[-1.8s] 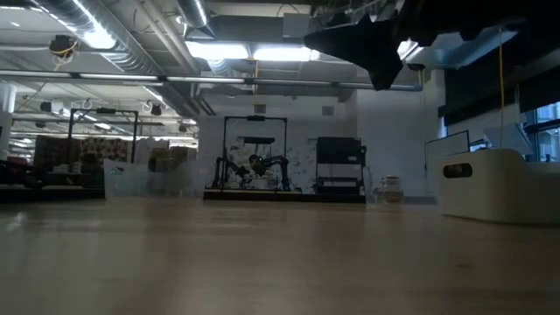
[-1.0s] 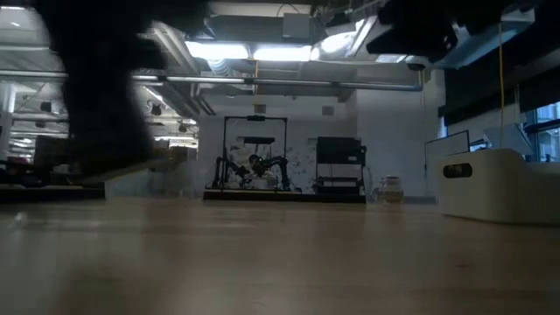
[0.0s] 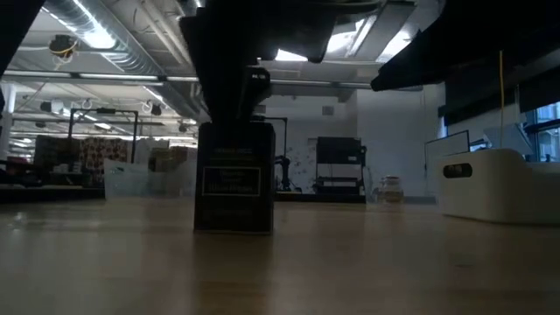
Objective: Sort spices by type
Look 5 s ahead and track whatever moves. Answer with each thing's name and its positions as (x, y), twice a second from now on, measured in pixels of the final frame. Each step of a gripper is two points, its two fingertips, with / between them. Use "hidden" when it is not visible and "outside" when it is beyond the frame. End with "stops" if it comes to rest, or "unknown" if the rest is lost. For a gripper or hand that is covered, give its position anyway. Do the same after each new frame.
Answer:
black pepper tin: (235, 178) (235, 178) (235, 178) (251, 161) (268, 143) (366, 78) (471, 88) (521, 144) (522, 158) (524, 173) (525, 182)
left gripper: (225, 143)/(239, 142) (145, 87)/(184, 100) (79, 168)/(112, 166) (107, 170)/(129, 165) (136, 171)/(145, 165) (145, 171)/(152, 164) (149, 171)/(156, 163) (158, 171)/(166, 163) (161, 171)/(169, 163) (164, 171)/(171, 163) (166, 171)/(173, 163)
right gripper: (372, 87)/(379, 71) (350, 51)/(365, 15) (270, 104)/(266, 75) (261, 106)/(256, 85) (251, 108)/(246, 95) (353, 57)/(348, 48) (453, 73)/(452, 63) (501, 124)/(497, 116) outside outside outside

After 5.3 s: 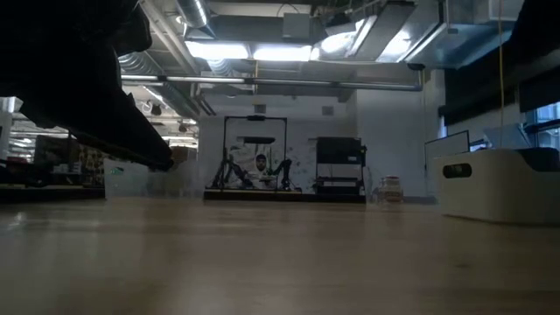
tall labelled spice bottle: hidden hidden hidden hidden hidden hidden hidden (434, 136) (414, 146) (380, 161) (354, 173)
left gripper: (166, 171)/(173, 163) (180, 155)/(185, 131) (183, 151)/(186, 127) (185, 147)/(187, 123) (185, 147)/(187, 123) (186, 146)/(188, 121) (187, 146)/(190, 125) (187, 145)/(192, 133) (198, 146)/(204, 137) (215, 148)/(221, 140) (240, 146)/(247, 137)
right gripper: outside outside outside outside outside outside outside (446, 105)/(440, 94) (423, 117)/(420, 107) (385, 136)/(388, 128) (361, 149)/(367, 142)

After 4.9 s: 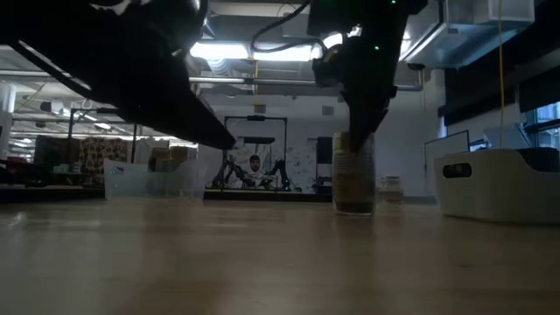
tall labelled spice bottle: (353, 173) (355, 173) (357, 173) (357, 173) (358, 172) (358, 173) (359, 173) (336, 159) (242, 114) (176, 113) (162, 133)
left gripper: (229, 150)/(235, 142) (282, 129)/(294, 117) (334, 109)/(353, 92) (353, 132)/(382, 128) (354, 130)/(385, 127) (362, 129)/(383, 121) (362, 145)/(380, 141) (337, 134)/(356, 130) (240, 92)/(262, 92) (171, 91)/(195, 94) (152, 112)/(179, 115)
right gripper: (354, 152)/(361, 145) (388, 134)/(389, 128) (421, 116)/(417, 111) (420, 121)/(417, 116) (418, 120)/(415, 116) (417, 120)/(414, 115) (415, 119)/(412, 115) (413, 119)/(410, 114) (409, 116)/(406, 111) (406, 113)/(402, 109) (405, 113)/(401, 109)

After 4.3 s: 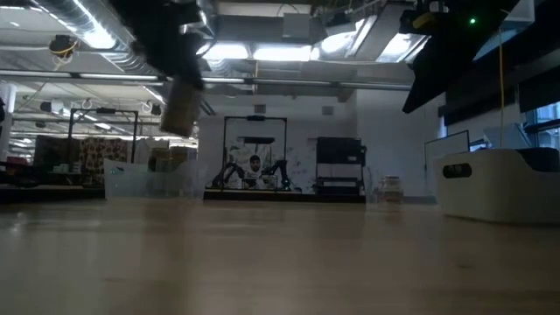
tall labelled spice bottle: (182, 105) (168, 125) (154, 144) (140, 162) (132, 170) stops
left gripper: (178, 82)/(201, 86) (160, 103)/(186, 107) (141, 124)/(170, 128) (126, 141)/(157, 145) (138, 132)/(166, 133) (185, 98)/(201, 81) outside outside outside outside outside
right gripper: (406, 114)/(403, 109) (405, 113)/(402, 109) (404, 113)/(401, 108) (403, 112)/(400, 108) (403, 112)/(400, 108) (401, 109)/(397, 103) (388, 94)/(384, 78) (376, 78)/(370, 54) (356, 69)/(351, 46) (331, 64)/(329, 56) (326, 48)/(324, 39)

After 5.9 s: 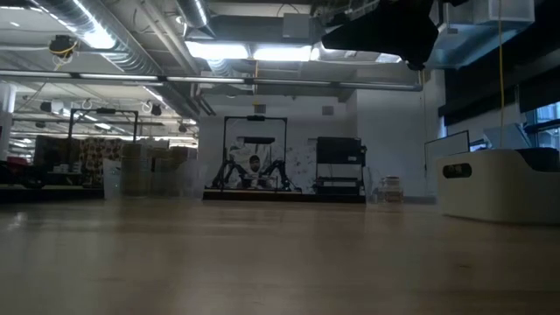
small corked glass jar of orange spice: hidden hidden hidden hidden hidden (279, 171) (301, 192) (303, 192) (303, 191) (303, 187) (303, 183)
left gripper: outside outside outside outside outside (274, 163)/(288, 156) (288, 170)/(300, 167) (248, 135)/(260, 136) (220, 142)/(225, 137) (219, 145)/(224, 141) (218, 148)/(223, 144)
right gripper: (324, 47)/(322, 39) (325, 51)/(323, 43) (326, 55)/(323, 47) (333, 63)/(331, 55) (368, 87)/(365, 81) (398, 108)/(394, 103) (404, 116)/(400, 111) (384, 119)/(379, 112) (326, 125)/(318, 110) (311, 144)/(310, 133) (296, 164)/(302, 155)

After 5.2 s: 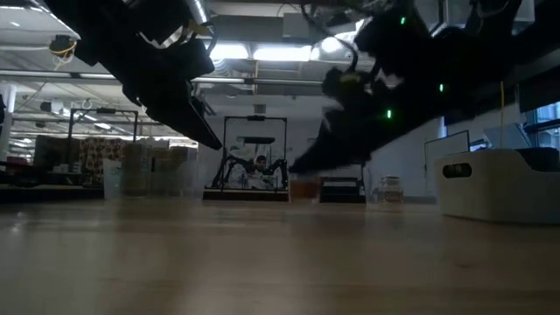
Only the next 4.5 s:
small corked glass jar of orange spice: (304, 181) (361, 107) (414, 144) (422, 169) (428, 190) stops
left gripper: (217, 150)/(222, 145) (219, 149)/(224, 144) (224, 144)/(228, 139) (224, 144)/(228, 139) (224, 144)/(228, 139) (227, 140)/(231, 135) (230, 135)/(235, 130) (235, 130)/(240, 124) (239, 123)/(240, 112) (242, 115)/(240, 100)
right gripper: (290, 171)/(298, 164) (346, 102)/(357, 94) (401, 143)/(420, 134) (409, 165)/(431, 160) (413, 178)/(440, 175) (394, 131)/(402, 121) (398, 83)/(395, 74) (452, 40)/(448, 34) outside outside

